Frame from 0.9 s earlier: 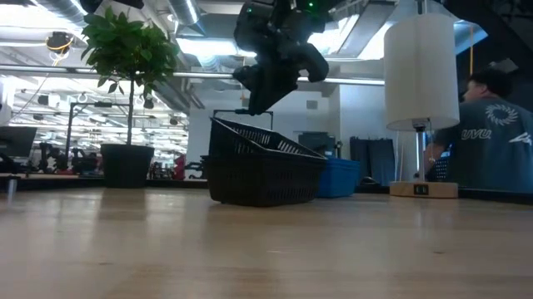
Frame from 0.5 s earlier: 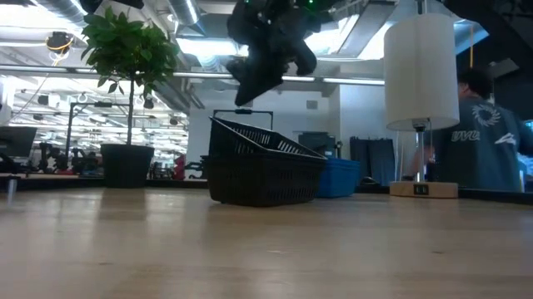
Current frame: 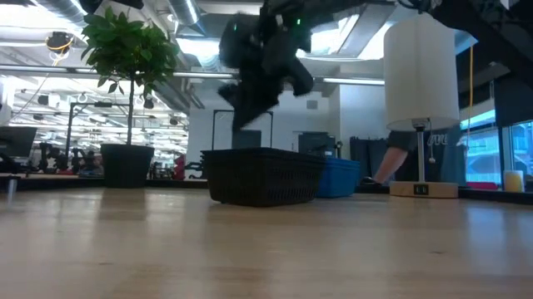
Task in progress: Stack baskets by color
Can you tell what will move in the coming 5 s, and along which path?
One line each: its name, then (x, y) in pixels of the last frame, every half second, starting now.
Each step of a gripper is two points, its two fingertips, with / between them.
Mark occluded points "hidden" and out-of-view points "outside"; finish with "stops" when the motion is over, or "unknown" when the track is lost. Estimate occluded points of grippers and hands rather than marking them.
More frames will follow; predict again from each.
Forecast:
robot's left gripper: (144, 2)/outside (142, 2)/(142, 0) (123, 3)/(123, 3) outside outside outside (106, 3)/(106, 3) (112, 54)/(112, 54) (107, 52)/(107, 52) stops
robot's right gripper: (236, 131)/(236, 131) (246, 34)/(246, 34) outside outside outside outside (445, 4)/(445, 4) (425, 62)/(425, 62) (427, 67)/(426, 68) stops

